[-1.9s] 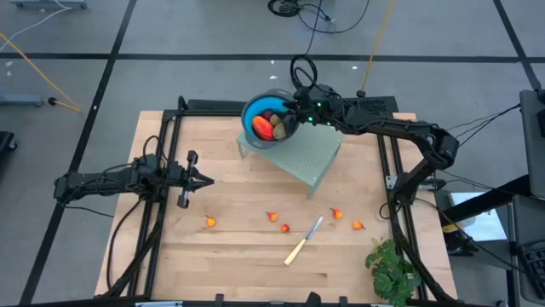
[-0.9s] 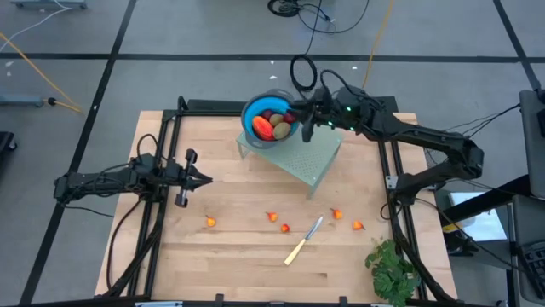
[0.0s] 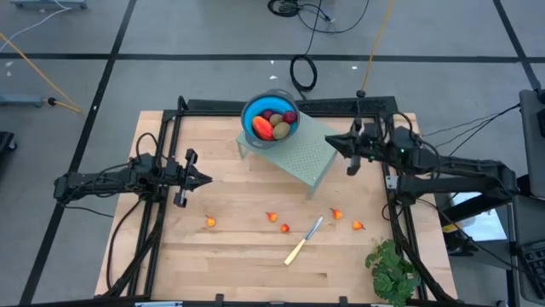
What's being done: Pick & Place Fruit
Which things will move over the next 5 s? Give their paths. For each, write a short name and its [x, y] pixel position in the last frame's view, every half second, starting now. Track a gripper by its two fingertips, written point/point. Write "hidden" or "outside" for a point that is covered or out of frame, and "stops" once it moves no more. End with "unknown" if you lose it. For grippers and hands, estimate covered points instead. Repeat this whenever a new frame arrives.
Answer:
robot's right gripper: [325, 137]/[326, 137] [330, 146]/[330, 145] [332, 179]/[332, 179] [341, 208]/[341, 208] [360, 220]/[360, 220] [369, 221]/[369, 221] [368, 220]/[367, 217] [368, 231]/[363, 218] [366, 234]/[361, 219] [362, 235]/[358, 221] [359, 233]/[356, 219]

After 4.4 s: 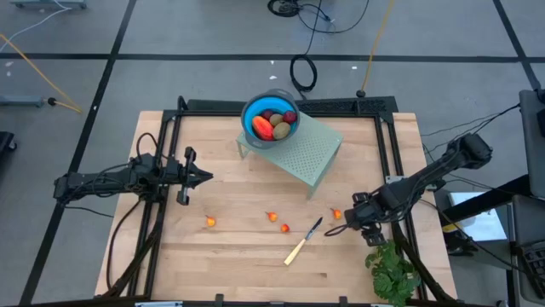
small orange pepper: hidden hidden hidden hidden hidden hidden [349, 216] [344, 211] [336, 202] [328, 194] [326, 177]
robot's right gripper: [362, 235]/[358, 221] [359, 233]/[356, 220] [359, 233]/[356, 219] [360, 232]/[357, 219] [359, 229]/[358, 221] [362, 228]/[361, 221] [353, 225]/[352, 219] [336, 217]/[335, 210] [326, 202]/[325, 196] [326, 199]/[324, 193] [322, 187]/[320, 179]

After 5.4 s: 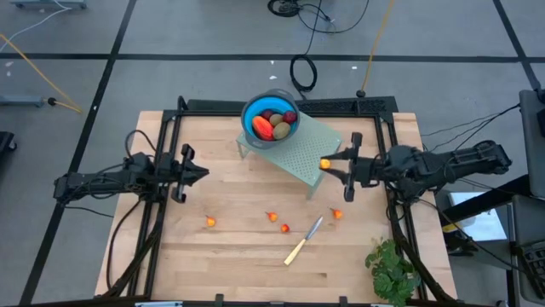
small orange pepper: [324, 164] [324, 153] [317, 148] [308, 140] [305, 136] [304, 138] [304, 139] [305, 135] stops
robot's left gripper: [209, 171]/[209, 172] [208, 163]/[208, 164] [203, 157]/[203, 158] [208, 155]/[208, 156] [225, 155]/[225, 156] [245, 155]/[244, 158] [268, 152]/[267, 164] [288, 148]/[289, 160] [294, 137]/[297, 149] [300, 137]/[303, 148] [301, 133]/[305, 145]
robot's right gripper: [320, 167]/[321, 158] [321, 154]/[323, 146] [311, 150]/[314, 142] [301, 142]/[304, 134] [300, 138]/[303, 131] [299, 142]/[300, 136] [299, 140]/[300, 136] [300, 137]/[301, 134] [301, 136]/[302, 131] stops

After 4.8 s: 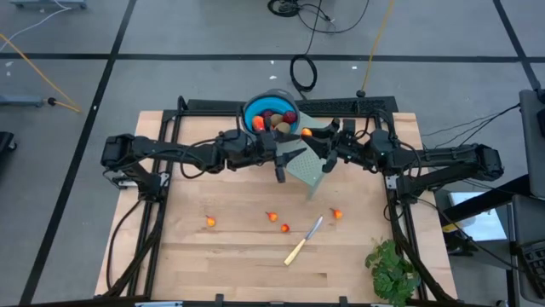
small orange pepper: [307, 133] [307, 132] [307, 132] [307, 132] [307, 131] [307, 131] [306, 133] [303, 131] [300, 128] [283, 115] [273, 111]
robot's left gripper: [303, 136]/[306, 148] [301, 131]/[305, 143] [299, 129]/[303, 139] [301, 135]/[302, 138] [303, 139]/[303, 139] [303, 139]/[303, 139] [301, 139]/[301, 139] [299, 138]/[299, 138] [294, 131]/[294, 131] [277, 117]/[277, 117] [267, 114]/[267, 114]

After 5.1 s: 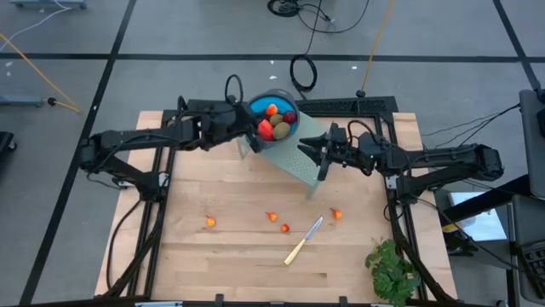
small orange pepper: [272, 110] [268, 111] [263, 108] [261, 104] [265, 108] [265, 111] [261, 111] [260, 111] [260, 111] hidden [258, 113]
robot's left gripper: [266, 114]/[266, 114] [263, 116]/[263, 116] [256, 110]/[256, 110] [255, 108]/[255, 108] [261, 111]/[261, 111] [260, 114]/[260, 114] [255, 114]/[255, 114] [253, 113]/[253, 113] [254, 113]/[254, 113] [255, 110]/[257, 113] [251, 104]/[255, 109]
robot's right gripper: [298, 144]/[300, 140] [299, 154]/[299, 154] [320, 149]/[320, 149] [330, 150]/[330, 150] stops

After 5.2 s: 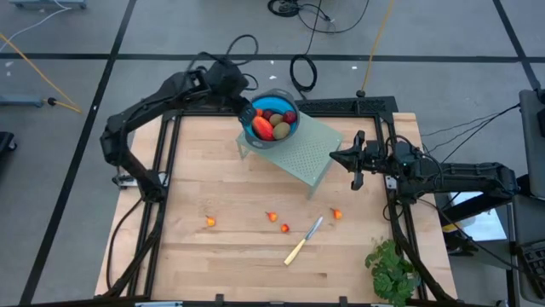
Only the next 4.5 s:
robot's left gripper: [247, 101]/[251, 105] [231, 112]/[236, 116] [221, 132]/[226, 136] [219, 147]/[224, 151] [218, 163]/[224, 167] [216, 190]/[222, 192] [219, 206]/[227, 209] [205, 218]/[219, 221] [207, 225]/[221, 223] [202, 223]/[216, 220]

